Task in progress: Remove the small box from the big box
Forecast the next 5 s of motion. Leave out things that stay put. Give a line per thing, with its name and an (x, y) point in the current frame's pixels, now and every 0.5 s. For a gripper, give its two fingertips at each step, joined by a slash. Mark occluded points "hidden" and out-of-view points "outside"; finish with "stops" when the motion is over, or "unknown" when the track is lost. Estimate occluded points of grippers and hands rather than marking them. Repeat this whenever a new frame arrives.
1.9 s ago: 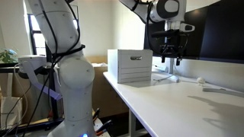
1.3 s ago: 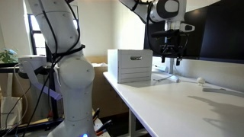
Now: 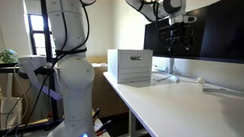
gripper: (186, 54)/(172, 54) (181, 42)/(168, 44) (166, 38)/(157, 41) (153, 38)/(147, 40) (145, 38)/(141, 40) (137, 45)/(135, 46) (130, 49)/(131, 49) (127, 46)/(129, 46) (126, 44)/(128, 45) stops

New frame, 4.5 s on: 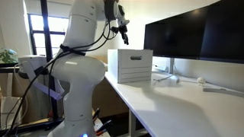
small white printed box: hidden hidden hidden hidden hidden hidden hidden hidden (124, 51) (127, 48) (130, 44)
gripper: (126, 44)/(128, 45) (128, 43)/(130, 44) (125, 42)/(128, 43) (129, 45)/(131, 46) (130, 52)/(132, 52) (126, 54)/(128, 53) (122, 57)/(124, 55) (121, 55)/(122, 53) (121, 53)/(122, 52) (123, 50)/(123, 48) (127, 45)/(128, 44)

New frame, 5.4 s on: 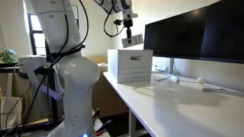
small white printed box: (132, 41) (133, 41) (132, 38) (133, 34) (135, 30) (137, 25) (143, 18) (153, 13) (171, 8) hidden hidden
gripper: (130, 43)/(131, 42) (131, 43)/(131, 42) (131, 40)/(131, 39) (129, 37)/(129, 37) (132, 33)/(133, 33) (134, 27)/(135, 27) (140, 20)/(140, 21) (149, 14)/(149, 17) (166, 10)/(165, 12) outside outside

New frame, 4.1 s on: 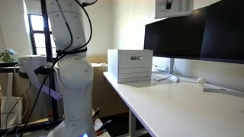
small white printed box: (174, 8) hidden hidden hidden hidden hidden hidden hidden (225, 12) (219, 43) (209, 66)
gripper: (169, 9)/(168, 11) outside outside outside outside outside outside outside (230, 9)/(217, 20) (216, 48)/(206, 50) (197, 70)/(191, 67)

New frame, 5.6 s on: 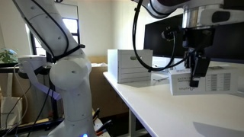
small white printed box: (205, 80) (209, 89) (213, 100) (219, 109) (221, 112) (220, 112) (218, 114) stops
gripper: (194, 87)/(189, 81) (198, 95)/(194, 88) (200, 107)/(196, 100) (209, 115)/(204, 107) (209, 116)/(204, 108) (209, 116)/(204, 108) (211, 117)/(204, 106) (218, 110)/(207, 99) (222, 100)/(209, 92) (219, 95)/(206, 88) (217, 93)/(205, 86)

